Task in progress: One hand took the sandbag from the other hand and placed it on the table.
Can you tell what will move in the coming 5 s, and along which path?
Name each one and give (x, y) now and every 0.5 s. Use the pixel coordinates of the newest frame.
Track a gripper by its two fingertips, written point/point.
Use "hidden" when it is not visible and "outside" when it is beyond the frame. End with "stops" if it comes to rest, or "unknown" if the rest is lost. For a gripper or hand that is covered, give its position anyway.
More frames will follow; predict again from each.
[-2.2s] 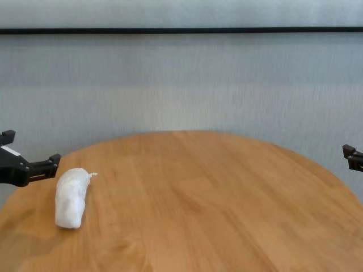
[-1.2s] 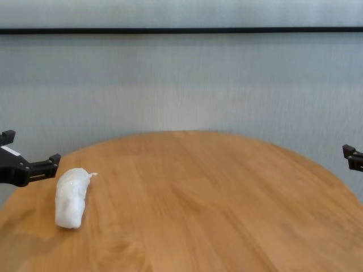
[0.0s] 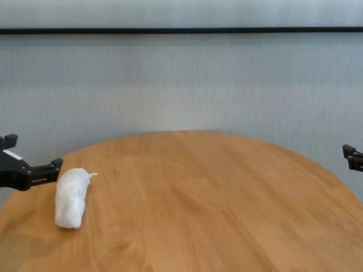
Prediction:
robot's left gripper: (16, 130)/(58, 151) (20, 141)/(62, 153) (24, 152)/(68, 161) (34, 157)/(78, 163) (37, 167)/(82, 173) (38, 179)/(82, 186) (42, 188)/(86, 194) (44, 190)/(87, 197) (46, 191)/(89, 198) (46, 194)/(88, 199) (44, 194)/(87, 200)

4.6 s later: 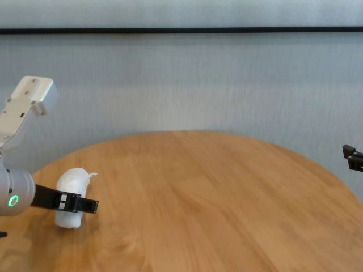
white plastic-wrapped sandbag: (71, 197) (71, 197) (73, 197) (75, 197) (75, 197) (79, 196) (82, 196) (83, 196) (83, 196) (85, 196) (87, 191)
robot's left gripper: (45, 194)/(88, 200) (44, 194)/(87, 200) (51, 192)/(93, 199) (56, 192)/(98, 199) (56, 192)/(96, 199) (60, 193)/(92, 198) (64, 194)/(86, 197) (66, 194)/(84, 197) (66, 194)/(83, 197) (68, 193)/(84, 196) (70, 188)/(86, 191)

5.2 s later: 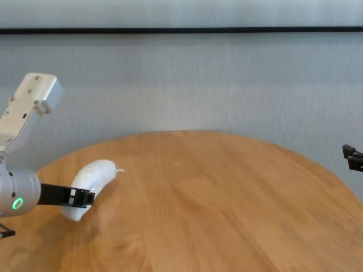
white plastic-wrapped sandbag: (88, 188) (97, 169) (115, 131) (151, 109) (181, 90) (201, 77) (221, 74) (242, 78) (248, 72) (242, 76) (240, 77)
robot's left gripper: (72, 184)/(88, 187) (83, 164)/(98, 166) (102, 132)/(117, 134) (130, 108)/(145, 111) (159, 90)/(173, 96) (181, 76)/(195, 83) (202, 73)/(216, 82) (217, 75)/(230, 86) (218, 74)/(231, 84) (214, 75)/(228, 85) (215, 75)/(228, 85)

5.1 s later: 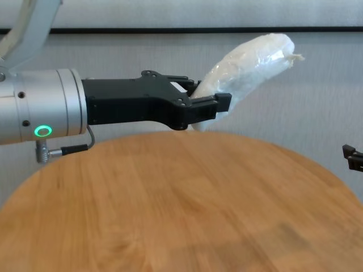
robot's right gripper: (341, 148)/outside (341, 149)/outside (341, 148)/outside (336, 143)/outside (326, 134)/outside (312, 126)/(348, 110) (305, 120)/(333, 118) (307, 100)/(325, 113) (308, 73)/(319, 95) (302, 55)/(308, 84) (278, 48)/(285, 81)

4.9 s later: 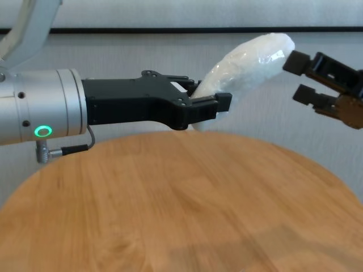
robot's right gripper: (287, 50)/(292, 82) (261, 43)/(268, 76) (244, 41)/(254, 74) (237, 39)/(247, 72) (233, 36)/(244, 70) (233, 39)/(243, 68) (235, 44)/(242, 65) (236, 46)/(242, 64) (236, 46)/(242, 64) (236, 46)/(242, 64) (239, 47)/(244, 65)

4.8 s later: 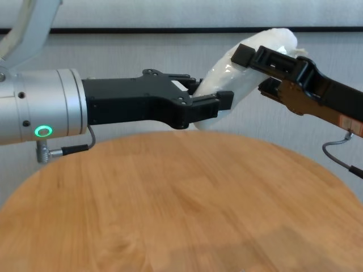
white plastic-wrapped sandbag: (243, 74) (244, 74) (246, 74) (248, 74) (255, 72) (254, 72) (253, 72) (252, 72) (255, 74) (258, 75) (272, 91)
robot's left gripper: (214, 75)/(230, 85) (211, 72)/(235, 88) (206, 69)/(240, 92) (203, 67)/(239, 92) (188, 57)/(225, 77) (152, 47)/(193, 59) (120, 53)/(163, 64) (95, 59)/(141, 70) (83, 62)/(130, 72) stops
robot's right gripper: (238, 46)/(243, 65) (241, 47)/(245, 66) (243, 46)/(247, 66) (246, 46)/(251, 65) (249, 44)/(254, 63) (250, 44)/(255, 62) (249, 44)/(254, 62) (249, 43)/(254, 62) (250, 43)/(255, 61) (254, 54)/(261, 70) (265, 73)/(275, 86)

